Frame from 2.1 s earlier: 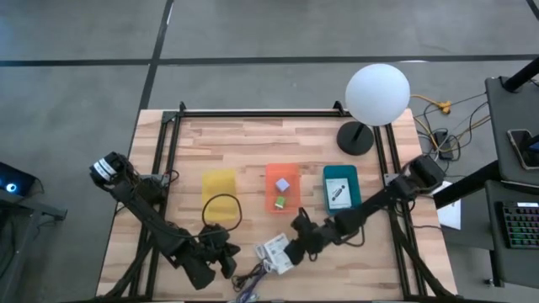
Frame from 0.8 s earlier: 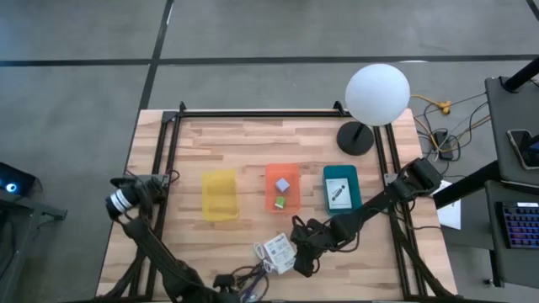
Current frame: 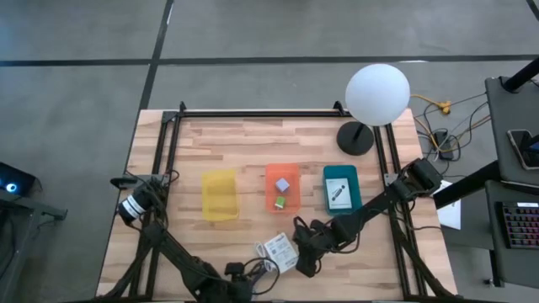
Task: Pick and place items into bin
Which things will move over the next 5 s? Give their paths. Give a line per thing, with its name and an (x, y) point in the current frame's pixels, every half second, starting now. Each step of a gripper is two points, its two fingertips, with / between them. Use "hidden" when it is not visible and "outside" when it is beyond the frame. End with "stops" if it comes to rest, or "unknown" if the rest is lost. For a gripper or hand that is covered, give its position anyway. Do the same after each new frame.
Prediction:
grey bundled cable: hidden hidden hidden (214, 262) (214, 262) (213, 265) (214, 231) (216, 196) (215, 198) (220, 205) (219, 205)
black bundled cable: (249, 274) (238, 263) (228, 251) (219, 242) stops
purple bundled cable: (252, 282) (242, 269) (231, 256) (223, 246) stops
white bundled cable: (264, 257) (263, 251) (261, 245) (259, 241) stops
robot's left gripper: (248, 301)/(248, 301) (220, 267)/(220, 267) (210, 272)/(211, 275) (201, 264)/(207, 275) (205, 270)/(208, 274) (210, 275)/(210, 275) (218, 217)/(218, 218) (216, 202)/(216, 202) (213, 204)/(216, 204) (213, 216)/(218, 219) (205, 248)/(208, 254)
robot's right gripper: (298, 258)/(301, 250) (301, 256)/(304, 248) (299, 254)/(301, 246) (295, 251)/(298, 243) (290, 249)/(293, 241) (289, 247)/(292, 240) (286, 241)/(290, 235) (275, 237)/(279, 229) (272, 228)/(277, 222) (264, 218)/(268, 211) (273, 220)/(277, 213)

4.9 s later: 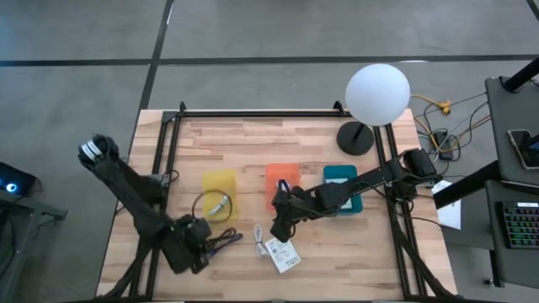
black bundled cable: (219, 242) (219, 242) hidden hidden hidden (217, 240) (218, 206) (220, 193) (222, 198) stops
robot's left gripper: (207, 245)/(210, 251) (208, 241)/(211, 247) (217, 232)/(221, 241) (211, 234)/(215, 245) (206, 233)/(208, 239) (209, 245)/(210, 246) (212, 209)/(212, 209) (215, 195)/(216, 195) (217, 218)/(219, 223) (219, 246)/(223, 255) (223, 242)/(227, 251)

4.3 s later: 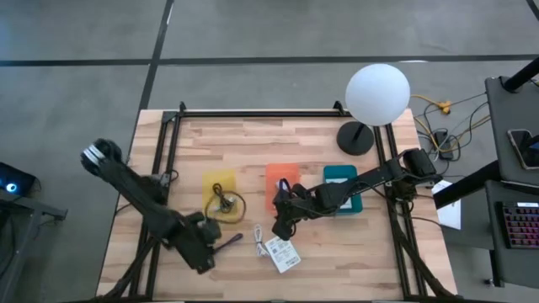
purple bundled cable: (223, 246) hidden hidden hidden hidden (217, 192) stops
robot's left gripper: (213, 244)/(215, 250) (223, 242)/(227, 251) (223, 243)/(226, 250) (223, 248)/(223, 248) (223, 224)/(223, 224) (218, 186)/(218, 186) (215, 186)/(220, 185) (240, 230)/(239, 236) (257, 243)/(254, 247) (259, 235)/(253, 241) (263, 239)/(256, 245)
robot's right gripper: (275, 217)/(279, 210) (278, 221)/(281, 213) (280, 220)/(283, 213) (280, 220)/(283, 212) (279, 217)/(283, 210) (278, 215)/(283, 209) (278, 215)/(283, 209) (281, 224)/(284, 217) (297, 244)/(298, 236) (310, 262)/(310, 248) (310, 262)/(311, 245)

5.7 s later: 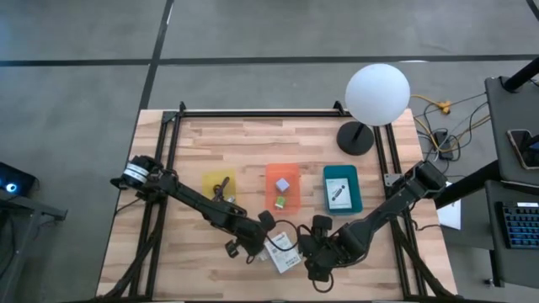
white bundled cable: (260, 244) (261, 243) (261, 243) (261, 241) (253, 227) (231, 202) (217, 190) stops
robot's left gripper: (262, 242)/(260, 244) (260, 242)/(258, 243) (265, 239)/(258, 243) (255, 242)/(253, 243) (258, 232)/(258, 233) (226, 206)/(226, 206) (216, 189)/(219, 189) (236, 220)/(238, 228) (256, 245)/(257, 246) (275, 259)/(275, 259) (269, 258)/(269, 258)
robot's right gripper: (306, 256)/(308, 241) (306, 255)/(308, 240) (305, 254)/(307, 238) (304, 253)/(307, 237) (301, 247)/(305, 232) (297, 240)/(301, 226) (290, 240)/(294, 226) (294, 244)/(296, 229) (300, 252)/(303, 243) (298, 252)/(300, 248) (295, 254)/(297, 248)

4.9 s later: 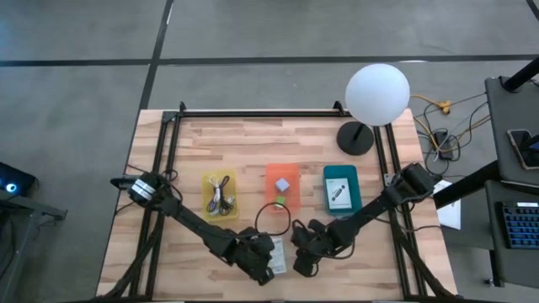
robot's left gripper: (271, 258)/(271, 258) (253, 260)/(253, 260) (261, 263)/(261, 263) (270, 262)/(270, 262) (282, 256)/(282, 256) (271, 258)/(271, 258) (260, 258)/(260, 258) (261, 257)/(261, 257) (263, 262)/(263, 262) (258, 259)/(258, 259) (254, 254)/(254, 254)
robot's right gripper: (296, 254)/(298, 248) (290, 257)/(292, 249) (284, 261)/(285, 253) (285, 260)/(286, 254) (288, 264)/(289, 256) (287, 263)/(288, 255) (286, 264)/(287, 256) (286, 267)/(287, 260) (284, 267)/(286, 259) (282, 266)/(284, 258) (279, 264)/(281, 255)

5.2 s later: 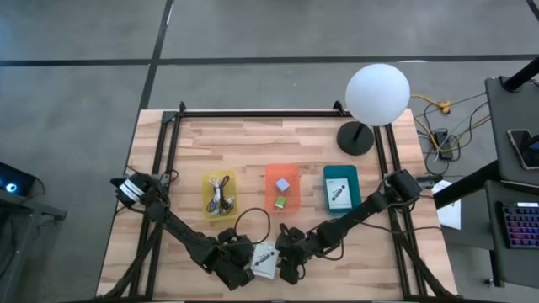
robot's left gripper: (253, 255)/(253, 255) (251, 257)/(251, 257) (257, 261)/(257, 261) (256, 260)/(256, 260) (263, 263)/(263, 263) (258, 260)/(258, 260) (250, 262)/(250, 262) (252, 266)/(252, 266) (261, 267)/(261, 267) (268, 262)/(268, 262) (268, 263)/(268, 263)
robot's right gripper: (277, 266)/(279, 257) (268, 270)/(270, 261) (257, 262)/(259, 252) (284, 258)/(286, 248) (283, 263)/(285, 253) (280, 266)/(281, 256) (279, 267)/(280, 257) (279, 266)/(280, 256) stops

